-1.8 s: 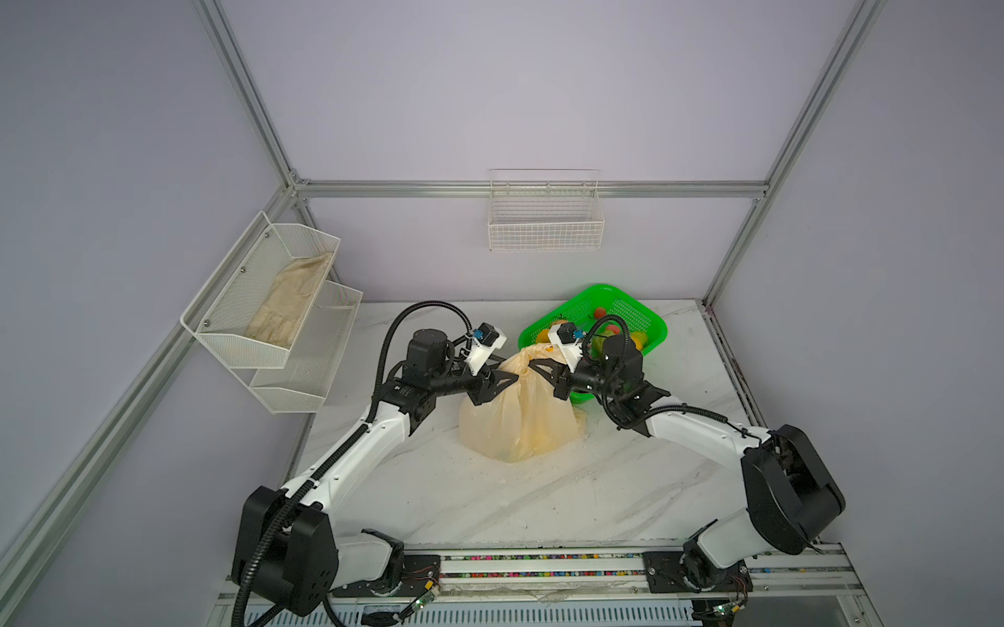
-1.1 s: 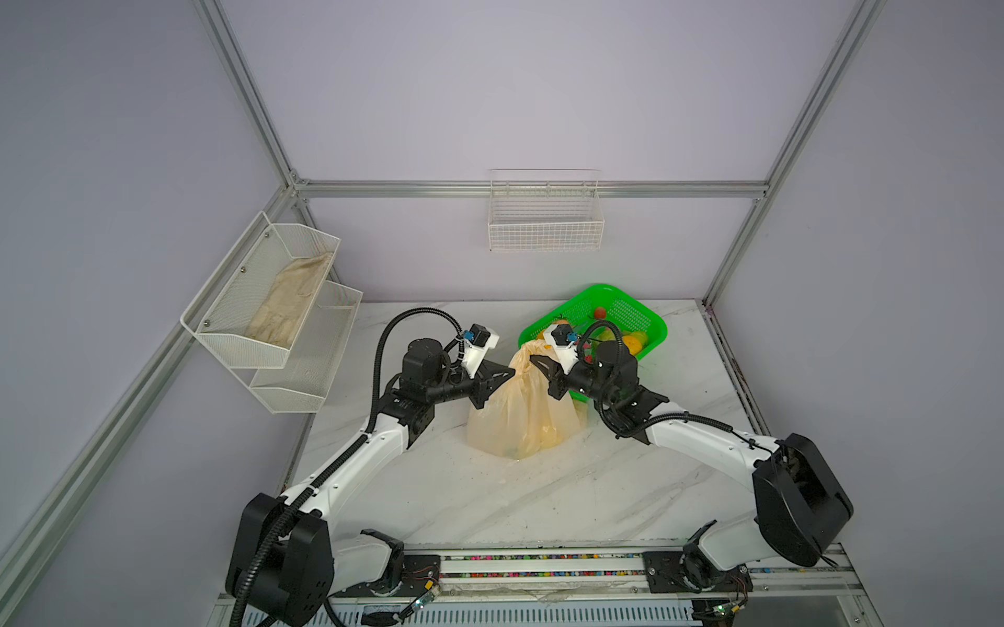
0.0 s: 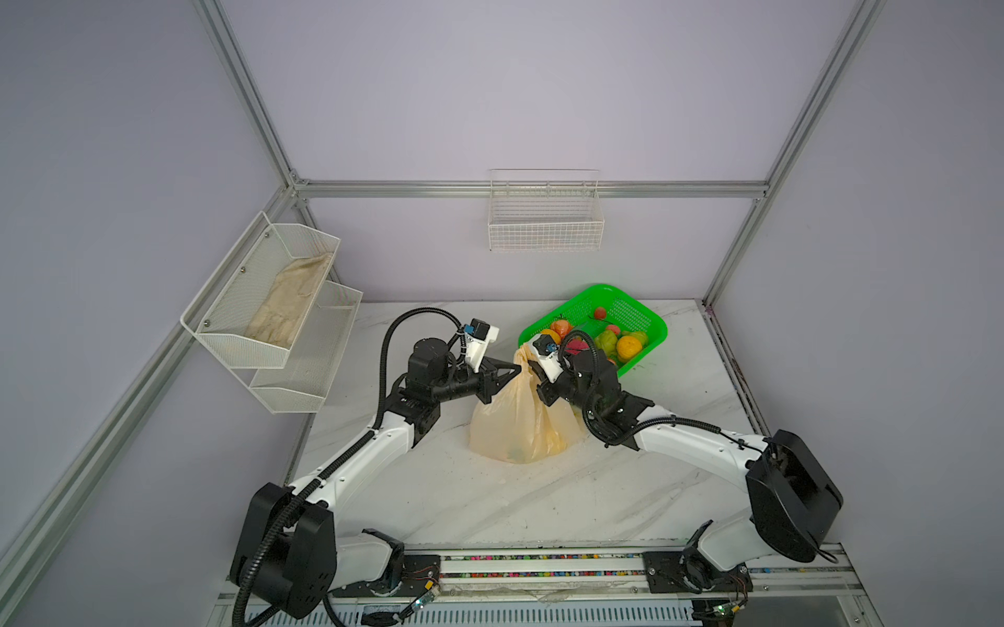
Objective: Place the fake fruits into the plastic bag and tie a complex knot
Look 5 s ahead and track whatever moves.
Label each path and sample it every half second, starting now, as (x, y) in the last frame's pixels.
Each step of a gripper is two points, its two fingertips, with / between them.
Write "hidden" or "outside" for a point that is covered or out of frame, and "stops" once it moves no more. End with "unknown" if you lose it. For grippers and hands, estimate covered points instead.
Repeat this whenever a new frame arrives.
robot's left gripper: (520, 368)/(521, 369) (533, 375)/(533, 375) (524, 373)/(533, 383) (500, 364)/(508, 371) (531, 391)/(534, 394) (532, 395)/(540, 405) (505, 386)/(519, 403) (501, 390)/(509, 395) (519, 386)/(526, 391) (526, 389)/(532, 394) (531, 391)/(536, 396)
robot's right gripper: (527, 362)/(528, 362) (522, 354)/(523, 354) (525, 352)/(526, 352) (526, 354)/(527, 353) (518, 357)/(518, 356) (519, 371)/(519, 370) (518, 374)/(518, 373) (516, 369)/(516, 368) (510, 360)/(510, 360) (508, 352)/(509, 352) (509, 349)/(509, 348)

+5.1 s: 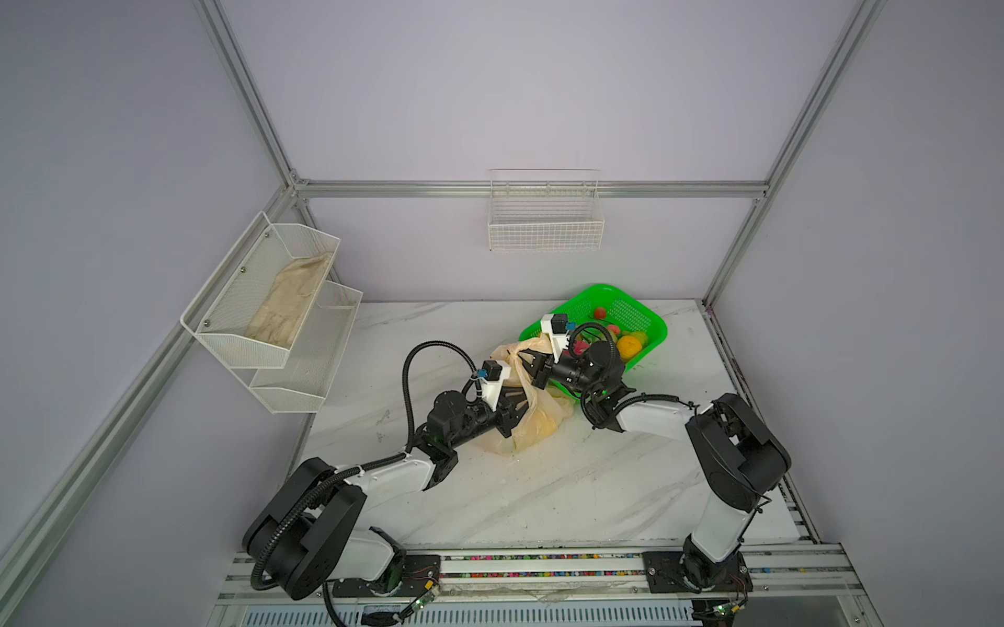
robot's left gripper: (531, 391)/(537, 397) (521, 393)/(533, 406) (496, 388)/(512, 403) (485, 374)/(493, 378) (502, 385)/(511, 391) (511, 383)/(521, 393) (503, 373)/(513, 380) (500, 370)/(509, 376) (500, 373)/(510, 380) (504, 377)/(505, 377) (497, 375)/(498, 375)

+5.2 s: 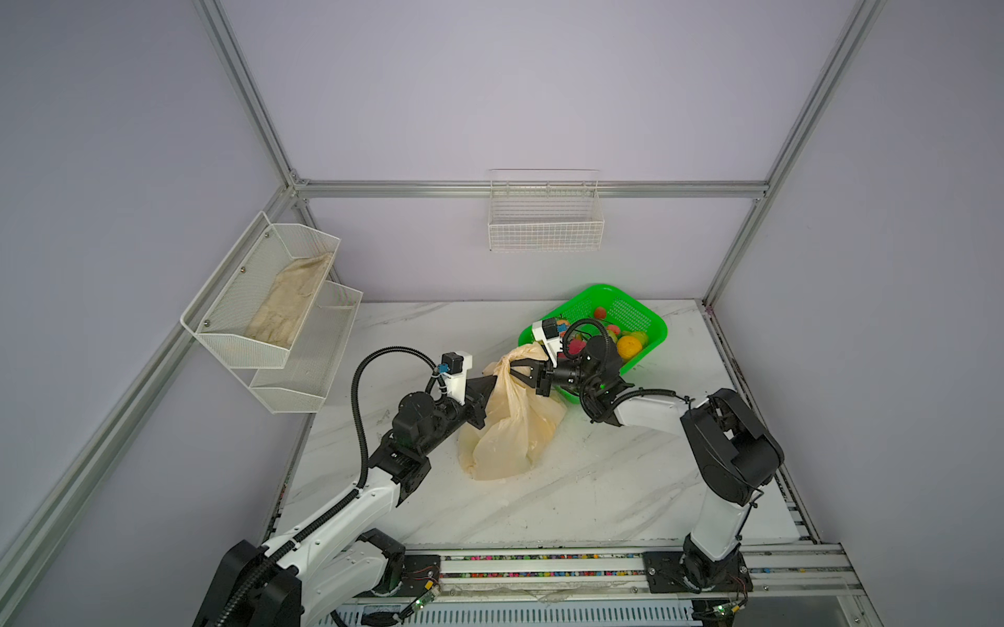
robot's left gripper: (495, 377)/(496, 378) (491, 379)/(492, 379) (494, 381)/(495, 381) (495, 381)/(495, 382) (495, 381)/(495, 382) (494, 381)/(495, 381) (495, 381)/(495, 381) (482, 376)/(483, 376) (461, 372)/(462, 372) (454, 375)/(455, 376) (460, 377)/(480, 376)
robot's right gripper: (504, 365)/(504, 363) (511, 367)/(519, 354) (533, 365)/(545, 348) (531, 361)/(536, 351) (533, 357)/(534, 356) (534, 366)/(542, 353) (529, 353)/(532, 347) (537, 352)/(538, 352) (546, 355)/(547, 354) stops

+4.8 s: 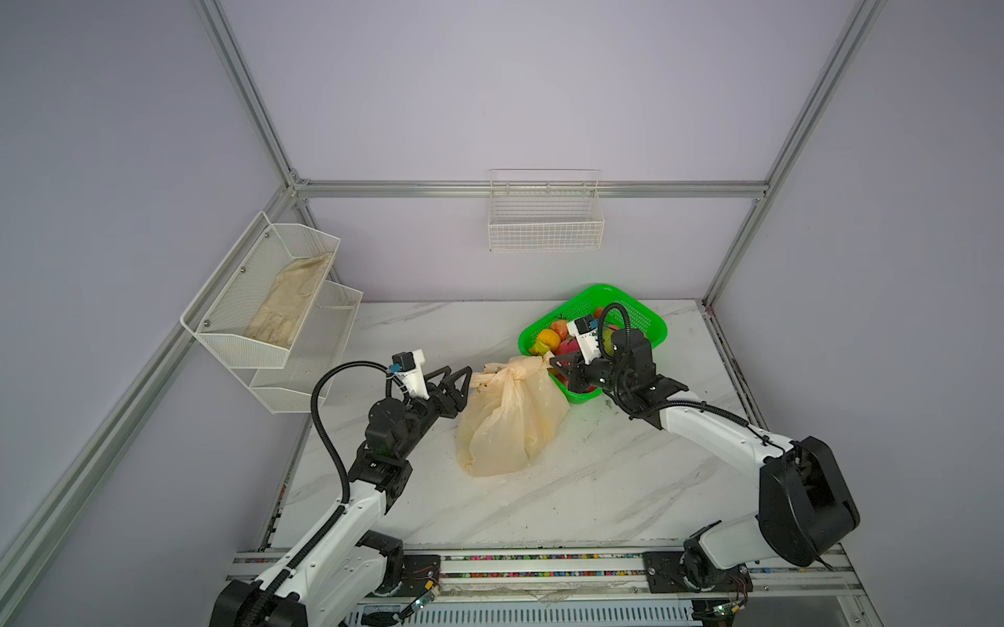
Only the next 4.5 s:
robot's left gripper: (450, 368)/(470, 369) (476, 375)/(489, 374) (484, 367)/(485, 367) (450, 376)/(450, 376) (445, 397)/(445, 397) (446, 401)/(446, 401) (400, 385)/(431, 380) (373, 404)/(414, 396) (380, 402)/(418, 398) (385, 395)/(423, 394)
robot's right gripper: (551, 361)/(552, 360) (551, 362)/(552, 362) (553, 363)/(554, 362) (582, 384)/(583, 384) (594, 411)/(594, 411) (598, 411)/(599, 411) (630, 360)/(662, 363) (655, 369)/(693, 382) (645, 358)/(683, 366) (643, 362)/(680, 369)

